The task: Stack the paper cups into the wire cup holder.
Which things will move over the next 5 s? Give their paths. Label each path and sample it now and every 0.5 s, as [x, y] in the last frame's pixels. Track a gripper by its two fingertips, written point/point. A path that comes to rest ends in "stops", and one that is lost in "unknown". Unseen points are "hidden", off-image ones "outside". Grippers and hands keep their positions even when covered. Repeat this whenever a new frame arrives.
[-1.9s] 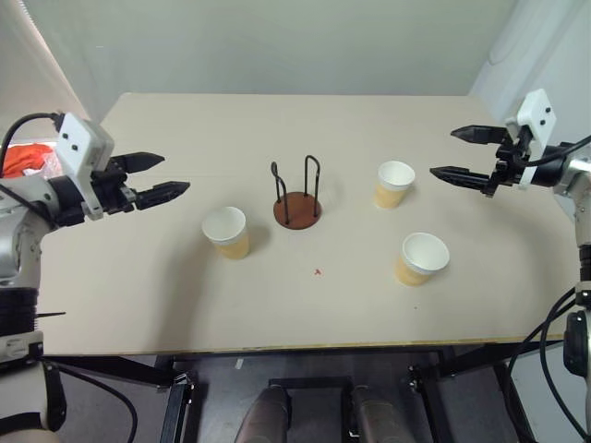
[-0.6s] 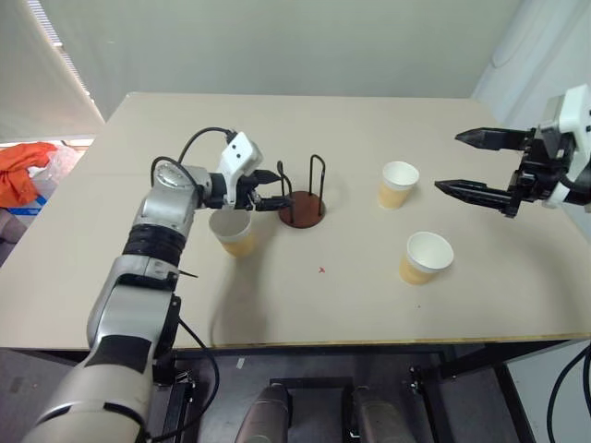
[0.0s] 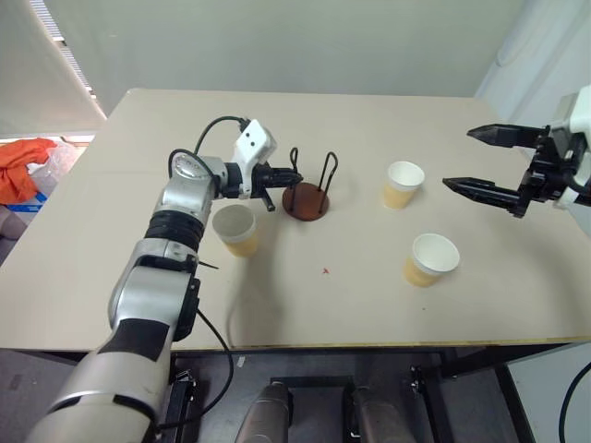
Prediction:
wire cup holder with wooden base: [307, 191] [339, 218] [334, 252] [334, 260] [332, 264] [330, 264] [329, 265] [324, 266] [319, 266] stops
tan and white paper cup: [431, 259] [434, 260] [428, 256] [430, 258] [430, 259] [428, 259] [428, 255] [371, 208] [342, 214] [323, 248] [319, 255]
tan and white paper cup: [403, 185] [405, 185] [401, 186] [401, 186] [401, 186] [399, 186] [397, 186] [392, 184] [385, 184] stops
tan and white paper cup: [236, 231] [239, 231] [240, 229] [238, 230] [236, 231] [234, 232] [233, 233] [225, 235] [220, 236] stops
left gripper: [301, 176]/[303, 179] [330, 202]/[331, 205] [327, 238]/[329, 242] [314, 245]/[322, 264] [282, 214]/[294, 252] [264, 193]/[272, 246] [260, 190]/[266, 247] [258, 187]/[264, 242] [247, 190]/[254, 246] [222, 197]/[229, 253] [213, 174]/[227, 227]
right gripper: [466, 133]/[442, 180] [435, 190]/[425, 238] [419, 215]/[414, 260] [416, 214]/[411, 258] [422, 224]/[419, 266] [424, 250]/[425, 281] [430, 259]/[421, 274] [384, 213]/[372, 232] [352, 222]/[344, 239] [327, 220]/[344, 258] [334, 193]/[353, 226]

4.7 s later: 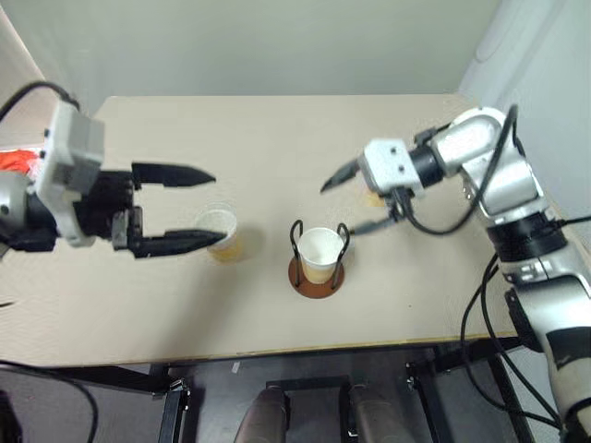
tan and white paper cup: [384, 184] [386, 184] [387, 184] [386, 172] [359, 168] [325, 218] [317, 230] [311, 243] [310, 249] [313, 249] [317, 249]
left gripper: [216, 179]/[227, 234] [210, 170]/[227, 223] [204, 161]/[227, 211] [199, 155]/[227, 202] [201, 177]/[222, 225] [207, 210]/[219, 259] [209, 211]/[222, 261] [192, 211]/[207, 259] [205, 216]/[214, 260] [220, 232]/[225, 259] [230, 238]/[235, 246]
right gripper: [319, 193]/[345, 234] [343, 193]/[358, 221] [366, 192]/[371, 208] [386, 179]/[379, 188] [371, 173]/[358, 190] [339, 227]/[334, 243] [330, 238]/[334, 254] [298, 198]/[318, 239] [284, 167]/[290, 218] [317, 165]/[310, 211] [365, 166]/[359, 212]

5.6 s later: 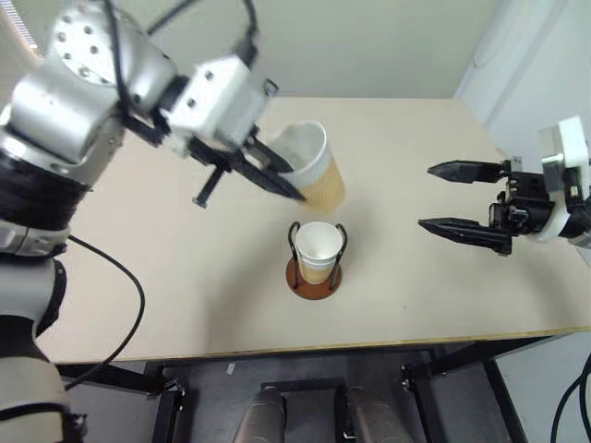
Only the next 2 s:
tan and white paper cup: [308, 167] [319, 214] [328, 243] [324, 245] [321, 245]
left gripper: [294, 171]/[306, 199] [312, 211]/[308, 233] [322, 217]/[302, 240] [281, 201]/[266, 232] [177, 239]/[180, 263]
right gripper: [427, 171]/[417, 222] [440, 173]/[424, 224] [446, 175]/[427, 224] [435, 180]/[423, 227] [446, 176]/[441, 216]

